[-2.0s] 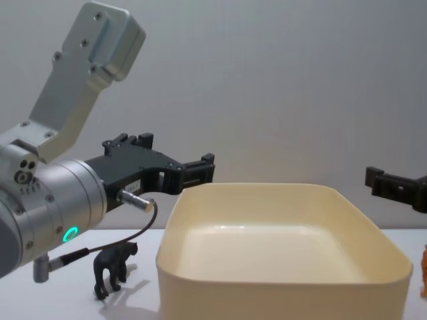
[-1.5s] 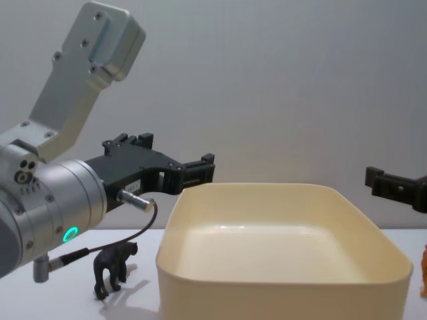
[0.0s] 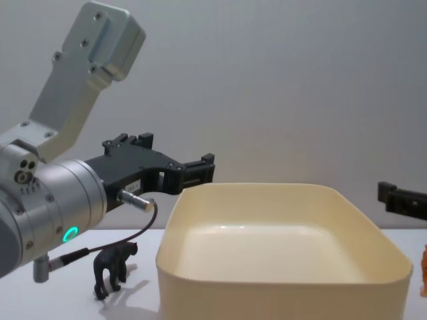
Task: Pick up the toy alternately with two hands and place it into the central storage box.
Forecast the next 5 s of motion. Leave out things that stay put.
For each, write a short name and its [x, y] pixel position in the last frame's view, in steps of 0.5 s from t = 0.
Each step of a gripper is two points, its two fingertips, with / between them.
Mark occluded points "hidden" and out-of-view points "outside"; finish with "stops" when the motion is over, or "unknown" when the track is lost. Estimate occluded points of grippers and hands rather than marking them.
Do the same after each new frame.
orange toy tiger: [426, 269] [426, 269] [426, 269] [426, 269] [426, 269] [426, 269] [424, 255] [423, 199] [397, 152] [341, 207] [279, 287]
robot's right gripper: [379, 189]/outside [408, 212]/outside outside outside [422, 278]/outside [420, 281]/outside outside outside [386, 148]/[404, 145] [324, 156]/[350, 152] [299, 163]/[345, 158]

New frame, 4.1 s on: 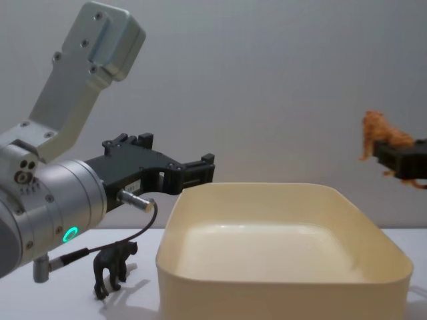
orange toy tiger: [390, 144] [328, 223] [279, 287] stops
tan hoofed toy animal: hidden hidden hidden hidden hidden hidden hidden hidden hidden [413, 223] [380, 202]
robot's right gripper: [373, 145]/[391, 142] [314, 160]/[343, 156] [308, 161]/[357, 155] [389, 163]/outside outside outside outside outside outside outside [412, 205]/outside

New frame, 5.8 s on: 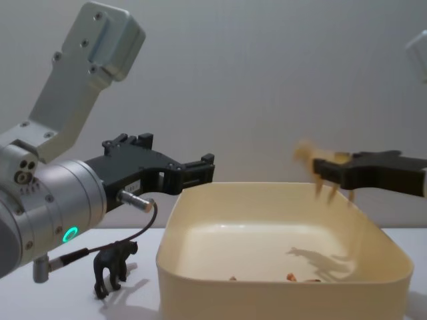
tan hoofed toy animal: [327, 168] [316, 221] [306, 273] stops
robot's left gripper: [146, 143]/[203, 164] [146, 143]/[203, 164] [145, 145]/[202, 166] [100, 164]/[160, 184] [53, 206]/[114, 226] [65, 229]/[119, 249] [63, 243]/[112, 262] [68, 245]/[114, 262] [75, 246]/[118, 261] [84, 248]/[122, 263] [95, 252]/[115, 260]
robot's right gripper: [316, 163]/[333, 158] [279, 166]/[314, 156] [302, 149]/[344, 138] [315, 140]/[359, 130] [319, 137]/[363, 128] stops

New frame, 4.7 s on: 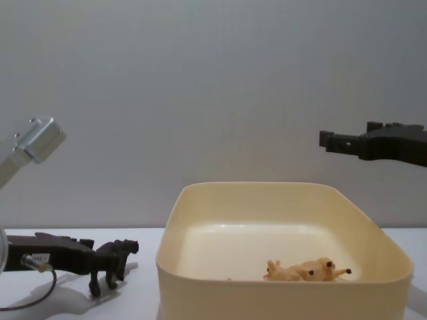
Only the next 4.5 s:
orange toy tiger: [274, 289] [274, 289] [274, 289] [274, 289] [274, 289] [274, 289] [274, 289] [270, 289] [254, 285] [254, 285]
black toy panther: [111, 262] [107, 257] [96, 235] [99, 188] [134, 154] [185, 144] [237, 134] [262, 194] hidden hidden
robot's left gripper: [88, 250]/[120, 262] [97, 253]/[111, 259] [86, 237]/[99, 243] [84, 179]/[98, 186] [117, 137]/[131, 145] [169, 109]/[182, 116] [227, 130]/[238, 138] [257, 156]/[271, 169] [260, 159]/[287, 187] [261, 160]/[290, 191]

